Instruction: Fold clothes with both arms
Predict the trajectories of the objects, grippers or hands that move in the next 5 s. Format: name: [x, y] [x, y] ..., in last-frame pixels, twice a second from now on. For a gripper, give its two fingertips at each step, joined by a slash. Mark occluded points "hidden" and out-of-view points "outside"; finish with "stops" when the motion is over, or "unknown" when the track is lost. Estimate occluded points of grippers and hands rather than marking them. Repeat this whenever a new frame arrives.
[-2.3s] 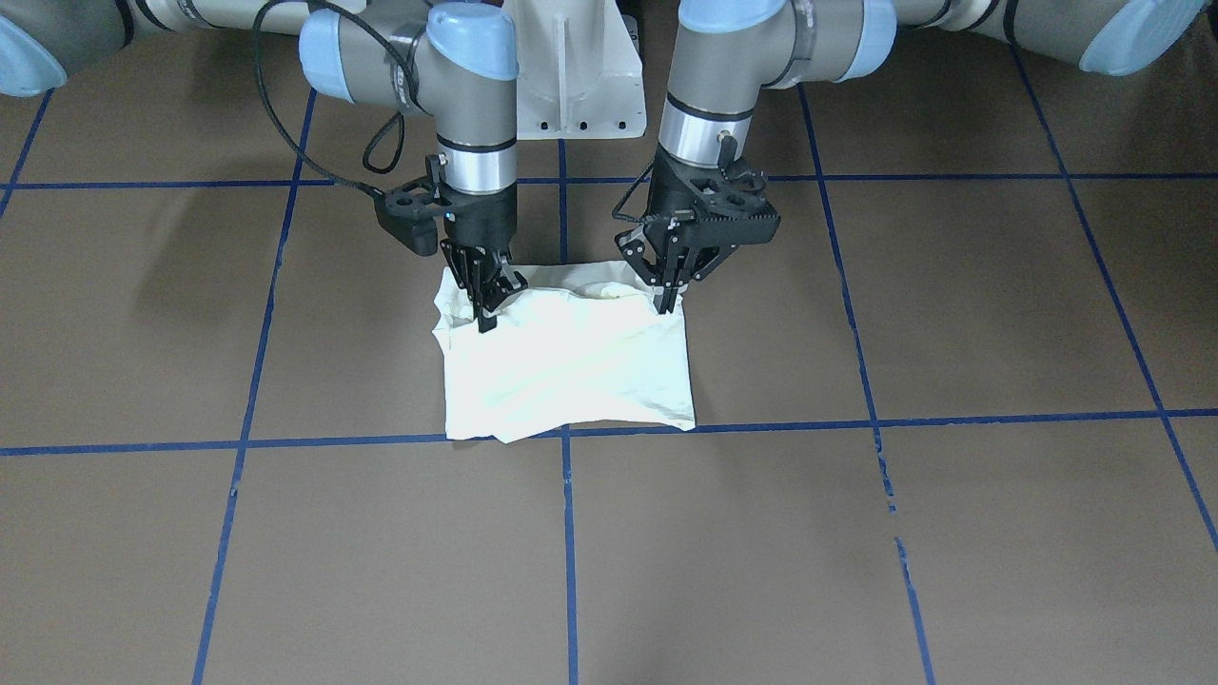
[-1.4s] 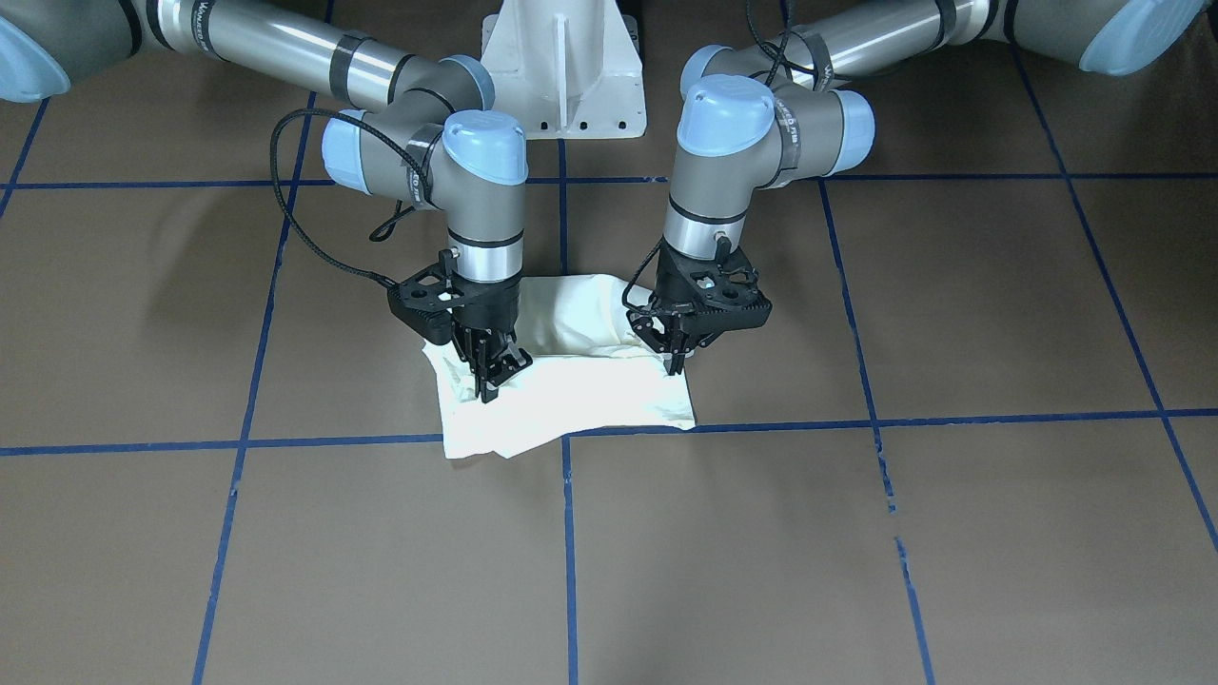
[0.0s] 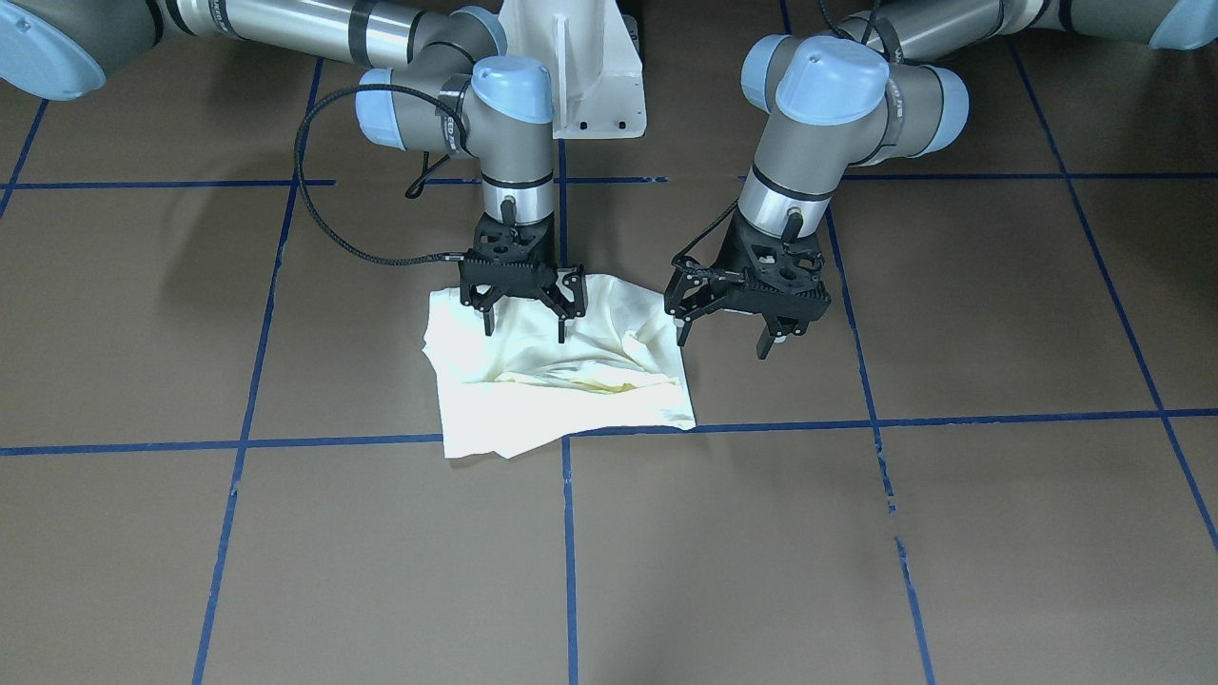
robot's left gripper: [757, 356]/[683, 343] [757, 355]/[683, 342] [756, 352]/[683, 339] [744, 347]/[672, 331] [699, 336]/[638, 306] [660, 344]/[611, 307] [649, 334]/[612, 301] [633, 313]/[627, 308] [651, 301]/[651, 300] [673, 297]/[671, 295] [690, 291]/[672, 269]
robot's right gripper: [560, 343]/[494, 336] [551, 375]/[483, 371] [514, 472]/[443, 460] [452, 540]/[374, 522] [461, 521]/[381, 507] [457, 517]/[377, 504] [453, 517]/[374, 503] stops

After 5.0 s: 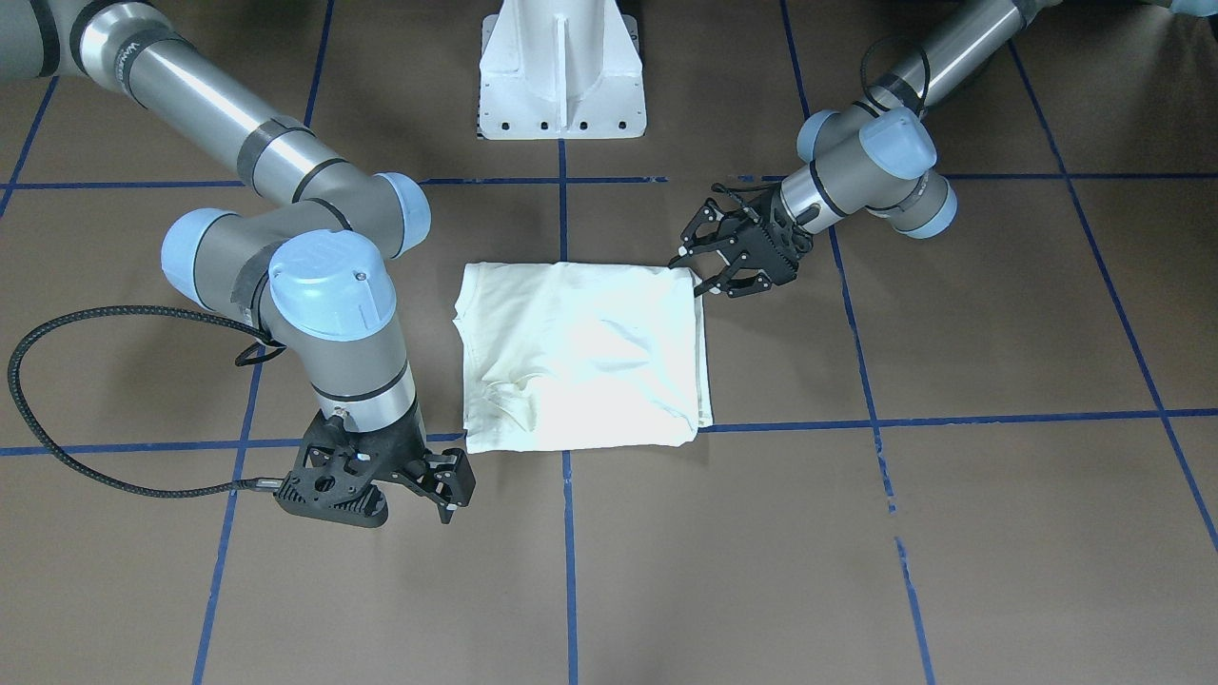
robot's left gripper: [687, 290]/[672, 272] [708, 295]/[678, 259] [692, 286]/[676, 266] [688, 282]/[685, 279] [689, 283]/[688, 281] [702, 285]/[677, 256] [701, 285]/[666, 248] [680, 285]/[642, 252] [690, 295]/[648, 263] [686, 291]/[644, 259] [749, 318]/[704, 282]
robot's right gripper: [446, 518]/[367, 504] [444, 518]/[365, 504] [442, 518]/[363, 504] [443, 516]/[364, 503] [443, 516]/[364, 503] [442, 516]/[363, 502] [442, 516]/[363, 502] [438, 516]/[360, 502] [438, 515]/[359, 502] [440, 515]/[361, 501] [476, 494]/[398, 481]

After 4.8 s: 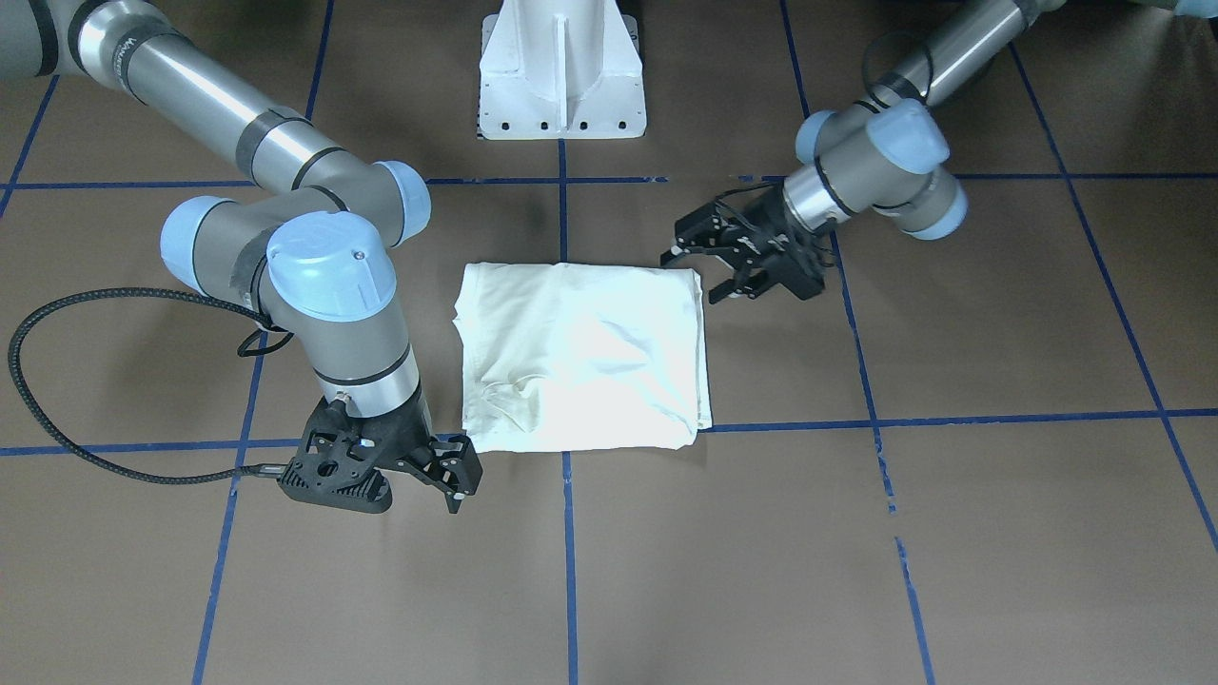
white cloth garment: [582, 358] [582, 358] [582, 358] [582, 358] [582, 358] [582, 358] [574, 369] [567, 379] stops
robot's left gripper: [707, 300]/[663, 266] [831, 342]/[784, 300] [861, 351]/[813, 309] [863, 355]/[815, 313] [863, 355]/[815, 314] [863, 355]/[815, 313] [863, 355]/[814, 313] [862, 355]/[814, 314] [816, 364]/[766, 331] [662, 363]/[605, 351] [563, 374]/[503, 377]
robot's right gripper: [455, 507]/[376, 494] [527, 460]/[455, 446] [550, 426]/[508, 417] [551, 405]/[517, 396] [549, 387]/[517, 375] [543, 390]/[526, 384] [525, 402]/[525, 402] [506, 422]/[506, 422] [497, 453]/[460, 443] [434, 473]/[352, 464] [385, 475]/[301, 471]

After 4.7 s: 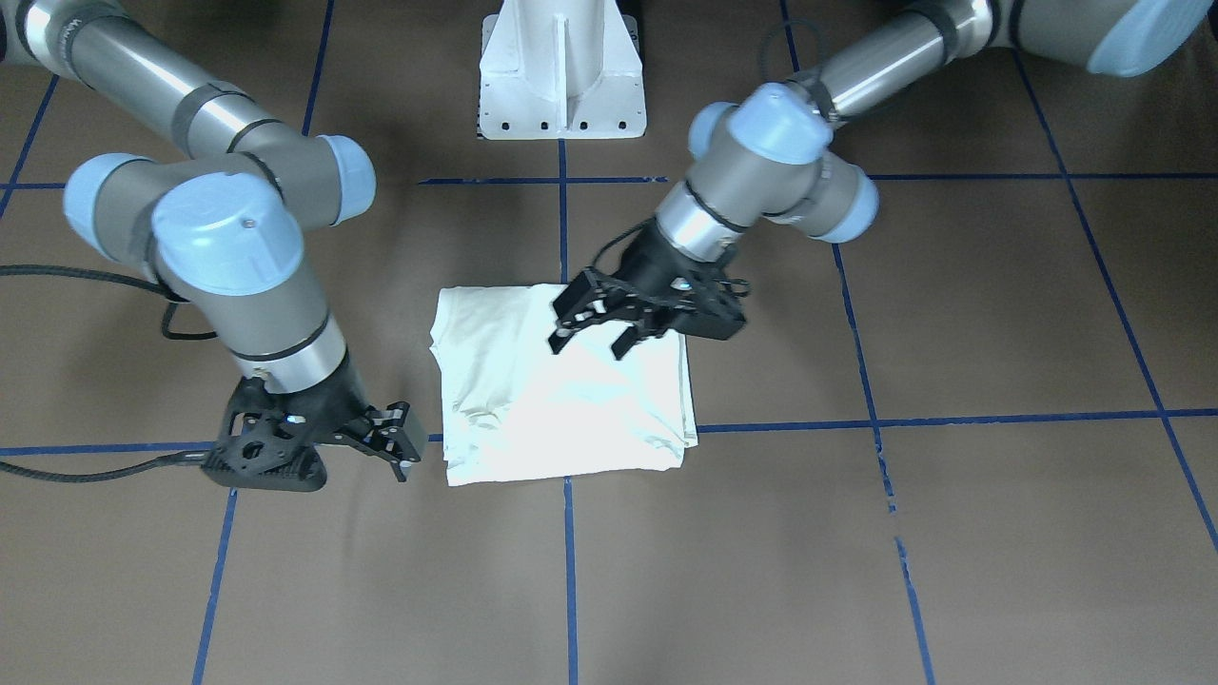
robot's left gripper: [613, 358]/[554, 350] [563, 387]/[503, 394] [602, 404]/[546, 415] [623, 404]/[568, 414] [620, 404]/[561, 408] [657, 421]/[596, 423] [648, 409]/[589, 412] [648, 407]/[589, 409] [658, 409]/[596, 406] [787, 423]/[717, 409] [1011, 431]/[923, 406]
robot's right gripper: [405, 475]/[320, 469] [382, 475]/[298, 472] [379, 476]/[295, 472] [378, 476]/[294, 472] [380, 475]/[296, 471] [382, 474]/[298, 470] [382, 474]/[298, 469] [383, 473]/[299, 469] [381, 473]/[298, 469] [328, 469]/[243, 469] [86, 467]/outside

